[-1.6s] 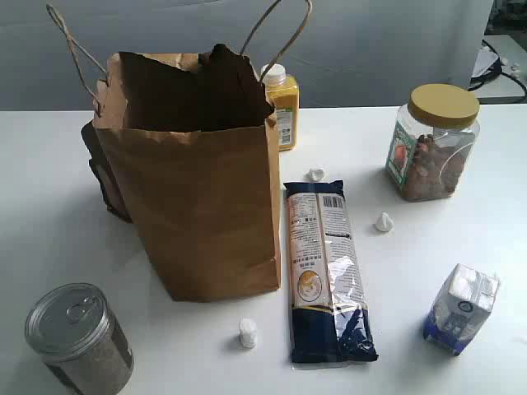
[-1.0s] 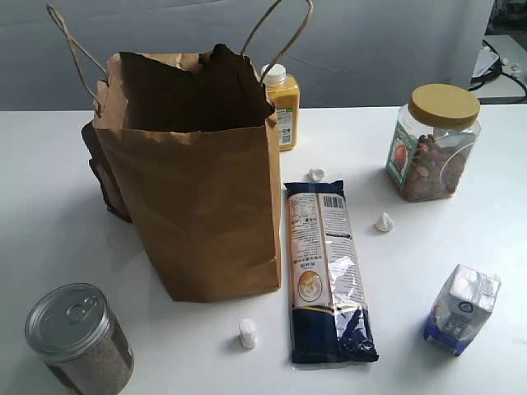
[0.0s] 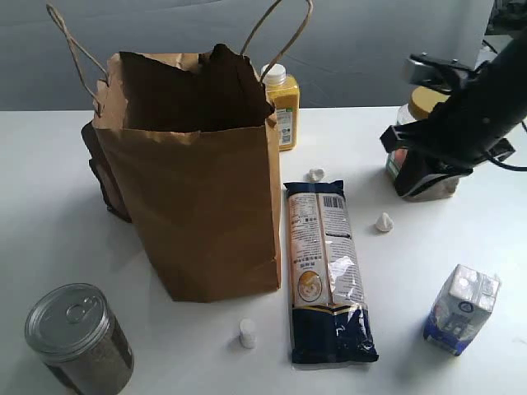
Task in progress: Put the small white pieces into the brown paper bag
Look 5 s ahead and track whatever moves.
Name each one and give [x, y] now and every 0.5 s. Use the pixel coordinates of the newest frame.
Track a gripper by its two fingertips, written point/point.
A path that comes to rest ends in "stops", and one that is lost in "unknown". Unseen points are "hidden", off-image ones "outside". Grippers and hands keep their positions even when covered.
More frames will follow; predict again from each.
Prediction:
small white cone-shaped piece: [384, 222] [384, 222] [385, 223] [386, 221] [359, 198] [304, 167] [224, 137] [175, 132] hidden hidden hidden
robot's right gripper: [398, 189]/[405, 189] [382, 201]/[417, 201] [371, 219]/[403, 220] [380, 225]/[384, 226] [361, 199]/[364, 199] [294, 156]/[298, 156] [167, 59]/[171, 59] [127, 65]/[133, 65] [139, 67]/[162, 69] [170, 196]/[170, 196] [228, 341]/[270, 329]

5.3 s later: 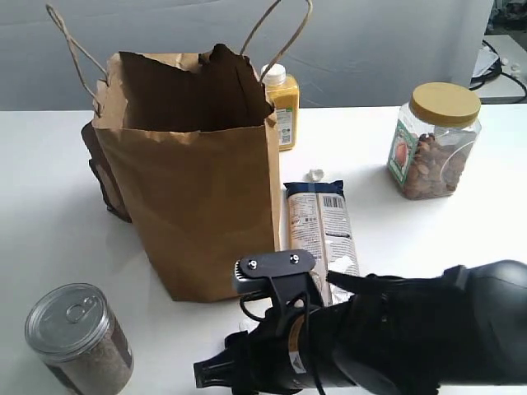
small white cylindrical piece: [248, 333] hidden hidden hidden hidden [175, 56] hidden hidden hidden hidden hidden
robot's right gripper: [225, 365]/[266, 355] [234, 331]/[272, 327] [248, 328]/[257, 327] [228, 349]/[231, 349] [122, 267]/[126, 266] [126, 15]/[130, 16] [150, 78]/[188, 81] [151, 68]/[182, 73] [137, 161]/[137, 161] [326, 296]/[326, 296] [414, 161]/[414, 161]

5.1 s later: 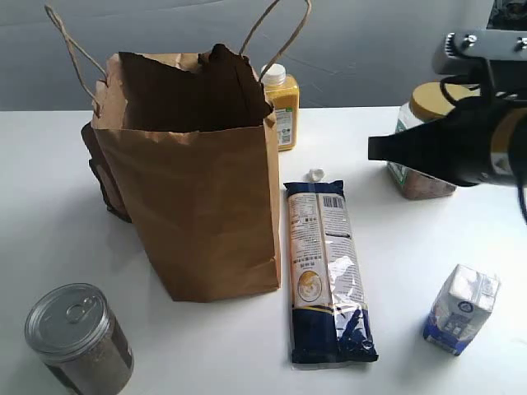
small white rounded piece: [315, 174] [315, 174] [314, 174] [314, 174] [315, 174] [325, 173] hidden [252, 102] hidden hidden hidden
robot's right gripper: [408, 149]/[408, 149] [328, 162]/[348, 163] [307, 157]/[327, 159] [305, 167]/[324, 169] [309, 176]/[319, 177] [316, 168]/[319, 168] [367, 218]/[369, 218] [324, 191]/[326, 191] [168, 70]/[171, 71] [146, 84]/[156, 85] [146, 51]/[162, 54]

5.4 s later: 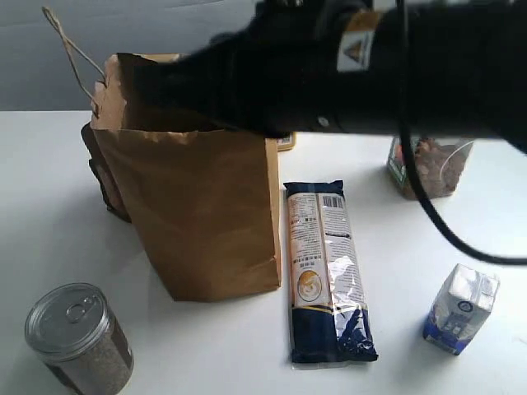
robot's right gripper: [189, 90]/[189, 90] [288, 180]/[288, 180] [484, 226]/[484, 226] outside outside outside outside outside outside stops

